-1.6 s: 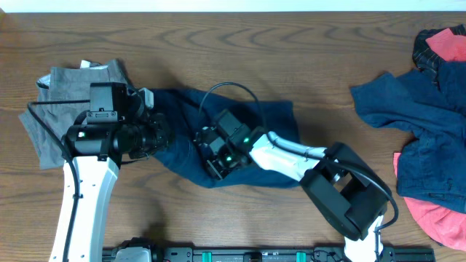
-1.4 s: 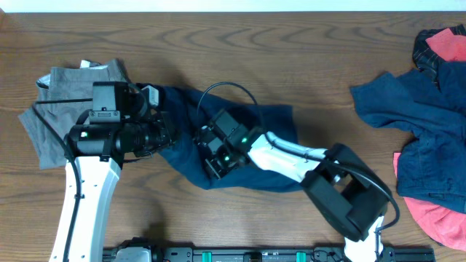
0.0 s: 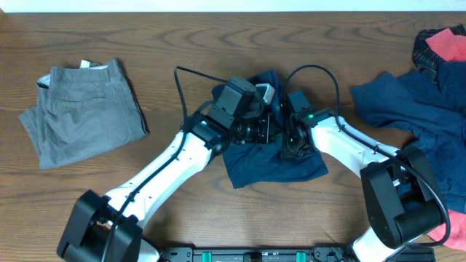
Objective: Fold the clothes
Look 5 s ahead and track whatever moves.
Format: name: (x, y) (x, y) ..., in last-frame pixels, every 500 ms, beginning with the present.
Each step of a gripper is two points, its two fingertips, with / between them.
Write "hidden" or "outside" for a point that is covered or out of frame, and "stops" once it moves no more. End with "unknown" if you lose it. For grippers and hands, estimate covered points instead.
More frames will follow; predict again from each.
navy blue shorts: (269, 137) (272, 137) (275, 136) (277, 139) (265, 133) (265, 133) (266, 135) (224, 123) (116, 90) (79, 107) (79, 110)
folded grey shorts: (83, 114) (83, 114) (83, 114) (83, 114) (83, 114) (83, 114) (83, 114) (83, 114) (83, 114) (60, 124) (59, 126)
robot's left gripper: (281, 129)/(282, 129) (281, 124)/(295, 127) (235, 75)/(254, 75) (229, 112)/(246, 110) (219, 158)/(238, 155) (216, 110)/(247, 111) (224, 116)/(250, 118) (227, 116)/(228, 116) (89, 81)/(90, 80) (42, 112)/(44, 110) (17, 123)/(31, 107)
robot's right gripper: (287, 152)/(287, 152) (324, 119)/(326, 119) (296, 127)/(298, 126) (292, 177)/(295, 177) (315, 139)/(321, 140) (315, 144)/(323, 145) (315, 147)/(324, 149) (316, 151)/(324, 152) stops

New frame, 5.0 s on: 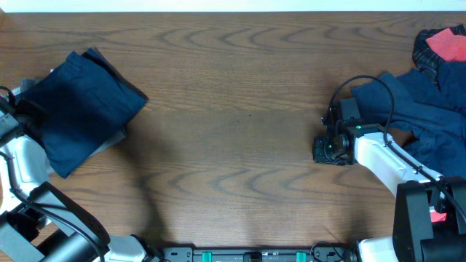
robot's left gripper: (17, 123)/(31, 107) (110, 95)/(135, 84) (155, 159)/(188, 153) (140, 154)/(177, 152) (130, 159)/(169, 158) (130, 159)/(169, 158) (130, 159)/(169, 159) (130, 159)/(169, 159) (130, 159)/(169, 159) (130, 159)/(169, 159) (127, 163)/(164, 159)
robot's right gripper: (316, 155)/(325, 156) (305, 147)/(322, 150) (320, 133)/(348, 139) (336, 136)/(372, 142) (344, 146)/(382, 153) (344, 152)/(383, 158) (340, 150)/(382, 146) (333, 148)/(373, 143) stops

